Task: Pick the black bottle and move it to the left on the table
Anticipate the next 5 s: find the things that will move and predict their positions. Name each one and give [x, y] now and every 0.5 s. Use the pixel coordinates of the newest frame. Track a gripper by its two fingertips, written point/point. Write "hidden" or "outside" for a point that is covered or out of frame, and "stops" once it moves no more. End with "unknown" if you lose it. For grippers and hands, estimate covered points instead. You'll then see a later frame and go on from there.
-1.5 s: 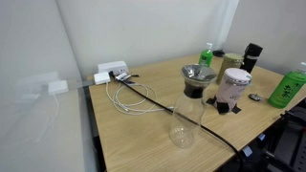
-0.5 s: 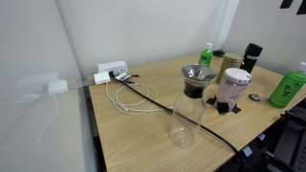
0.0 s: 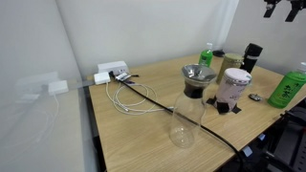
gripper: [287, 22]/[268, 18] [286, 22]/[266, 19] [274, 34]/[252, 30] [274, 36]/[252, 31] [271, 41]/[250, 36] [266, 44]/[249, 38] [266, 44]/[249, 38] [263, 45]/[250, 38] [263, 51]/[251, 44] [262, 55]/[250, 48] [261, 58]/[249, 52]

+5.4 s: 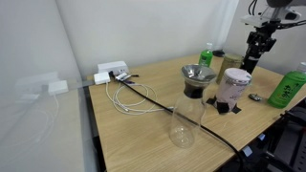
black bottle: [248, 63] [249, 63] [247, 62] [247, 62] [247, 62] [247, 63] [248, 63] [248, 62] [249, 61] [250, 56] [247, 40]
gripper: [257, 58]/[248, 53] [258, 58]/[249, 53] [257, 50]/[249, 45] [258, 46]/[250, 41] [260, 50]/[249, 44] [257, 53]/[248, 49] [257, 53]/[248, 49] [257, 54]/[248, 49] [259, 54]/[249, 50] [260, 47]/[249, 43] [258, 31]/[249, 26]

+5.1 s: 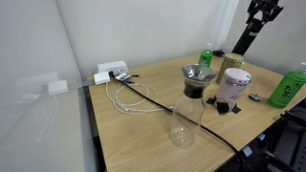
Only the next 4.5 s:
black bottle: [247, 38] [237, 25] [222, 12] [211, 25] [199, 38] [208, 55] [209, 64] [209, 71] stops
gripper: [258, 29]/[248, 24] [249, 16]/[241, 9] [236, 3]/outside [216, 0]/outside [217, 27]/[204, 18] [225, 47]/[210, 40] [227, 60]/[212, 57] [223, 60]/[208, 58] [222, 58]/[205, 55] [223, 44]/[203, 37]

